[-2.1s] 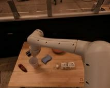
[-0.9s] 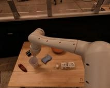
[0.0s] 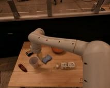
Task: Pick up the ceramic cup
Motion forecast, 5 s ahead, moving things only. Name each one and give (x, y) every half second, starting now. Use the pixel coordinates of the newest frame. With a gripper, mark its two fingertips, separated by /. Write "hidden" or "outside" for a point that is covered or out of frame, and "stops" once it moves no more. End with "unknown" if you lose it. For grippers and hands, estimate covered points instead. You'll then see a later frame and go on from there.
robot's right gripper: (40, 61)/(29, 55) (41, 62)/(30, 56) (42, 63)/(31, 57) (44, 65)/(33, 59) (45, 66)/(34, 60) (45, 66)/(34, 61) (45, 66)/(34, 61) (45, 65)/(34, 60) (43, 64)/(34, 62) (40, 64)/(37, 63) (39, 63)/(38, 63)

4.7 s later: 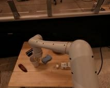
white ceramic cup: (35, 61) (35, 61) (35, 61) (34, 61) (34, 61) (33, 61) (32, 61) (32, 60) (31, 60) (31, 59) (30, 59)
robot's right gripper: (39, 63)/(38, 63) (39, 63)/(38, 63) (38, 63)/(38, 63) (38, 63)/(37, 63) (37, 63)/(37, 63) (37, 63)/(36, 63) (36, 63)/(35, 62) (36, 62)/(35, 62) (35, 62)/(34, 62) (35, 61)/(34, 61) (35, 61)/(34, 61)

